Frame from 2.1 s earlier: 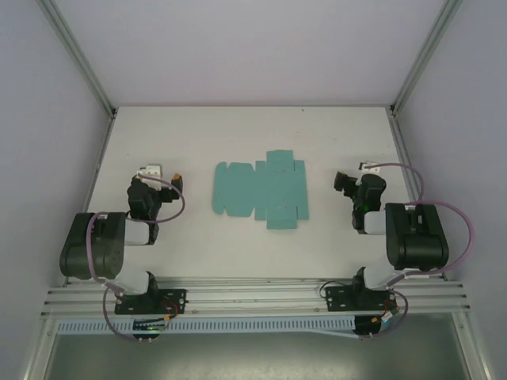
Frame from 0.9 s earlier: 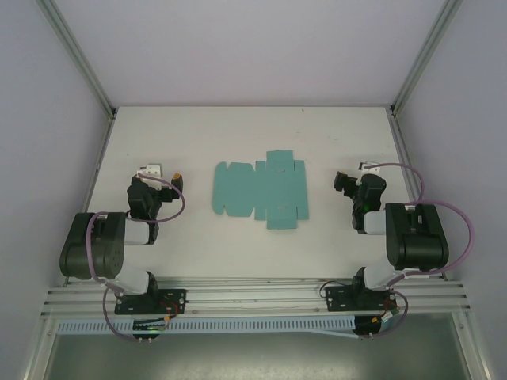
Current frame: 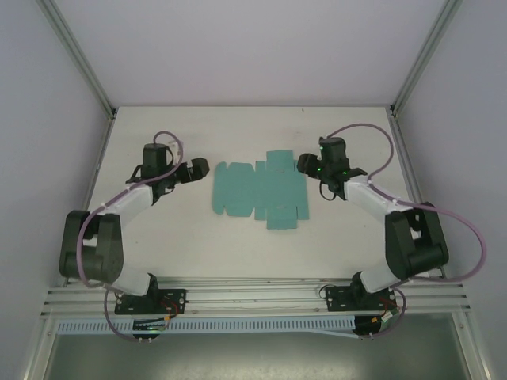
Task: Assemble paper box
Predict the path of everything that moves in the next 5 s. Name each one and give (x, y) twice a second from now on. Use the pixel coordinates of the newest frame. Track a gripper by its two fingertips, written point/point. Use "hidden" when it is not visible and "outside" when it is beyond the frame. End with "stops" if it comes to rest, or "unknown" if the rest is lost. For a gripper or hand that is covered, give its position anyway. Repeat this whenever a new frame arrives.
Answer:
teal paper box blank: (263, 190) (262, 189) (261, 186) (263, 173) (266, 158) (265, 158) (265, 172) (265, 187) (262, 194) (259, 197) (257, 196)
robot's left gripper: (184, 167)/(205, 162) (204, 180)/(224, 174) (222, 182)/(230, 180) (229, 168)/(229, 168) (226, 156)/(226, 156) (225, 157)/(225, 157) (184, 165)/(206, 161) (175, 181)/(199, 174) (184, 175)/(208, 169) (210, 152)/(229, 148) (233, 152)/(245, 150)
robot's right gripper: (301, 160)/(313, 163) (289, 180)/(295, 182) (287, 178)/(292, 180) (287, 164)/(300, 167) (310, 162)/(318, 162) (308, 165)/(308, 165) (302, 173)/(302, 173) (301, 174)/(301, 174) (280, 164)/(280, 164) (274, 165)/(274, 165) (270, 164)/(270, 164)

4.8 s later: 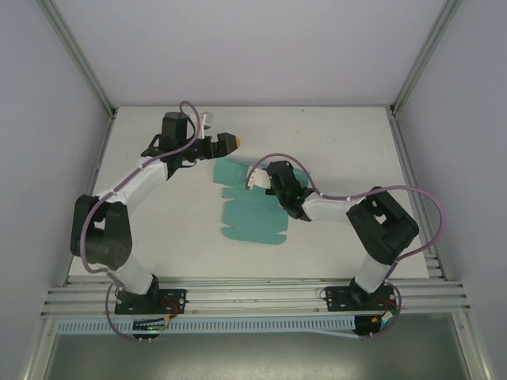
teal paper box blank: (257, 197) (256, 195) (254, 192) (255, 193) (256, 195) (253, 192) (249, 188) (248, 187) (248, 187) (248, 187) (256, 190)
robot's left gripper: (223, 145)/(239, 141) (237, 158)/(245, 156) (244, 159)/(251, 156) (249, 159)/(253, 156) (229, 166)/(245, 159) (187, 186)/(207, 175) (203, 180)/(219, 171) (218, 179)/(228, 175) (227, 176)/(231, 174) (211, 173)/(227, 169) (189, 158)/(212, 156)

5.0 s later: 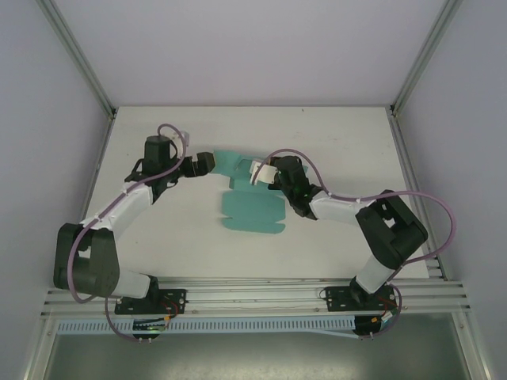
teal paper box blank: (256, 190) (257, 189) (256, 190) (258, 188) (258, 184) (262, 191) (263, 195) stops
robot's left gripper: (189, 158)/(212, 155) (213, 149)/(224, 158) (219, 162)/(219, 162) (222, 158)/(222, 158) (231, 164)/(231, 164) (238, 175)/(238, 175) (229, 177)/(239, 181) (173, 165)/(200, 161) (216, 182)/(233, 187) (230, 179)/(245, 186) (238, 178)/(251, 185)
robot's right gripper: (270, 158)/(270, 158) (267, 156)/(267, 156) (271, 159)/(271, 154) (282, 155)/(282, 155) (278, 151)/(278, 151) (283, 164)/(284, 164) (284, 167)/(284, 167) stops

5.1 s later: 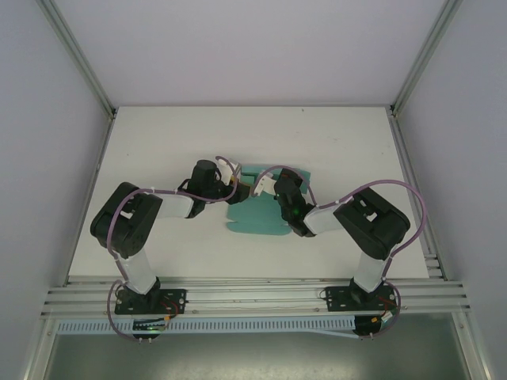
teal paper box blank: (264, 197) (260, 197) (258, 197) (256, 196) (255, 196) (255, 196) (254, 196) (244, 194) (245, 185) stops
robot's left gripper: (240, 178)/(251, 184) (240, 176)/(240, 176) (240, 172)/(240, 172) (237, 171)/(238, 171) (228, 176)/(236, 177) (233, 169)/(237, 170) (234, 169)/(235, 169) (226, 169)/(226, 169) (220, 161)/(220, 161) (220, 165)/(221, 165) (222, 168)/(223, 168)
robot's right gripper: (284, 169)/(284, 168) (283, 170)/(283, 170) (283, 170)/(283, 170) (279, 170)/(279, 170) (277, 171)/(277, 171) (277, 171)/(277, 171) (277, 170)/(277, 170) (273, 174)/(279, 163) (296, 143)/(328, 129) (280, 154)/(307, 142) (262, 159)/(287, 149)

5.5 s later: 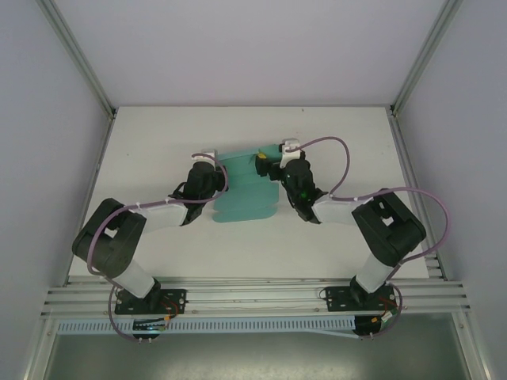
robot's right gripper: (261, 152)/(288, 147) (282, 163)/(311, 157) (289, 188)/(316, 183) (277, 171)/(302, 165) (264, 169)/(286, 168) (264, 169)/(290, 167) (298, 156)/(326, 156) (301, 152)/(322, 153) (267, 172)/(285, 166) (266, 174)/(282, 166) (266, 181)/(278, 170)

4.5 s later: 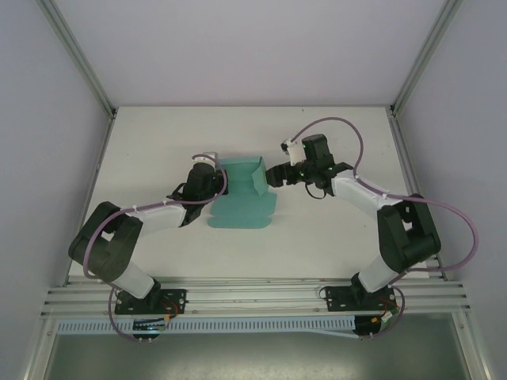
teal paper box blank: (242, 192) (245, 190) (249, 189) (254, 185) (259, 181) (261, 180) (257, 182) (253, 184) (254, 185) (256, 184) (261, 180)
robot's left gripper: (223, 170)/(223, 170) (228, 169)/(229, 169) (230, 168)/(230, 168) (231, 169)/(232, 169) (236, 166)/(237, 166) (237, 164)/(238, 164) (229, 165)/(230, 165) stops
robot's right gripper: (265, 174)/(282, 166) (266, 181)/(278, 171) (260, 177)/(271, 168) (274, 162)/(275, 162) (282, 156)/(283, 155) (283, 154)/(284, 153) (267, 159)/(281, 154) (263, 156)/(287, 147) (267, 170)/(284, 162) (267, 164)/(278, 159) (273, 158)/(275, 158)

